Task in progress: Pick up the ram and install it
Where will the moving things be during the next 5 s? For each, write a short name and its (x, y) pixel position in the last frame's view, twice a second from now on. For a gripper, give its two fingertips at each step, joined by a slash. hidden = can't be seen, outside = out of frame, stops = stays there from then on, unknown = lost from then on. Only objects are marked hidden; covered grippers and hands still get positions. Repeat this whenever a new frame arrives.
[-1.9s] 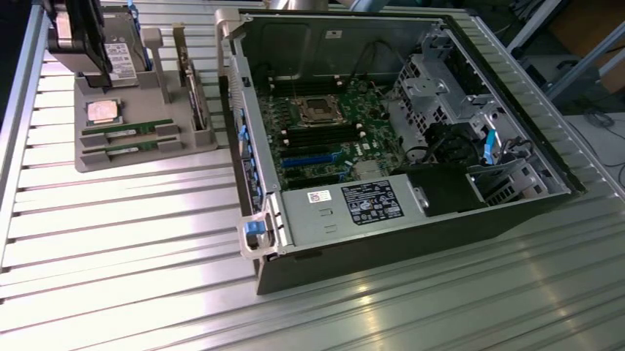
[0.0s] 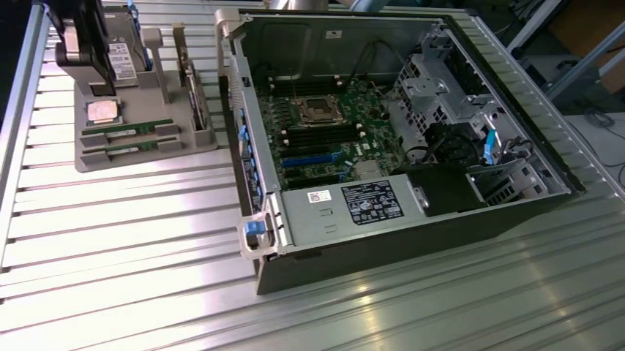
robot gripper: (104, 95)/(104, 75) (104, 96)/(104, 76) (105, 98)/(104, 78) (106, 99)/(106, 80) (107, 101)/(106, 82) (108, 102)/(107, 84) (108, 104)/(107, 85) (109, 106)/(108, 87) stops

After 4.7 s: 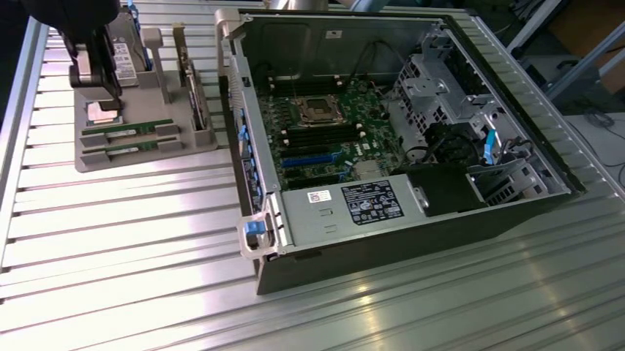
robot gripper: (110, 109)/(109, 91) (111, 111)/(110, 92) (112, 112)/(111, 94) (113, 113)/(111, 95) (114, 115)/(112, 96) (114, 116)/(112, 98) (115, 117)/(113, 99) stops

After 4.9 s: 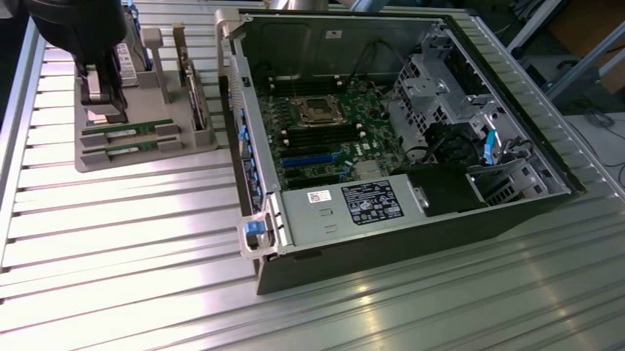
robot gripper: (117, 122)/(115, 103) (118, 123)/(116, 104) (118, 124)/(116, 105) (119, 125)/(117, 107) (120, 126)/(118, 108) (121, 128)/(119, 110) (121, 130)/(119, 111) (122, 131)/(120, 113) stops

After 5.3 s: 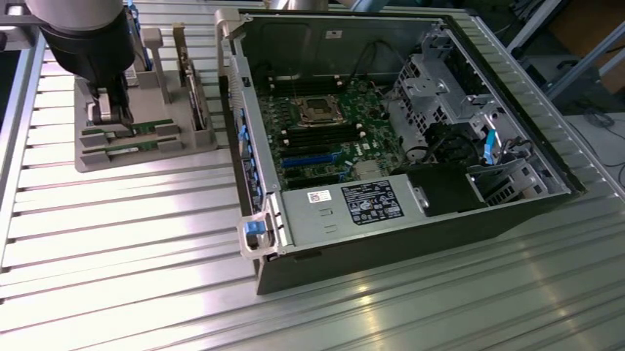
robot gripper: (124, 136)/(122, 118) (125, 137)/(123, 119) (126, 138)/(124, 121) (126, 139)/(124, 122) (127, 141)/(125, 123) (127, 142)/(125, 125) (128, 144)/(126, 126) (128, 146)/(126, 128) stops

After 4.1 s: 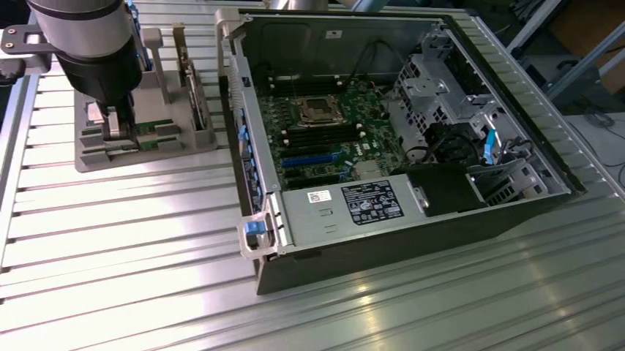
robot gripper: (130, 148)/(128, 131) (131, 149)/(128, 132) (131, 150)/(129, 133) (132, 152)/(129, 134) (133, 153)/(130, 135) (133, 154)/(130, 137) (134, 154)/(131, 137) (134, 154)/(131, 137) (133, 150)/(131, 141) stops

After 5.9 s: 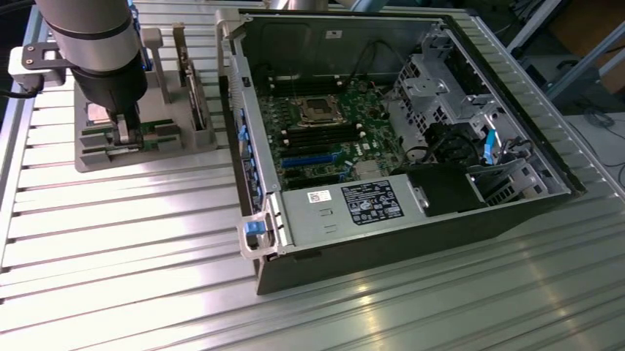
green RAM stick: (130, 146) (129, 144) (128, 141) (127, 138) (126, 136) (124, 133) (123, 131) (122, 130) (121, 127) (119, 124) (118, 122)
robot gripper: (133, 146)/(132, 143) (132, 144)/(131, 141) (131, 141)/(130, 138) (130, 138)/(129, 135) (129, 136)/(128, 133) (128, 133)/(127, 130) (128, 131)/(127, 128) (127, 129)/(126, 126) (126, 126)/(125, 123) (124, 124)/(123, 121) (123, 121)/(122, 118)

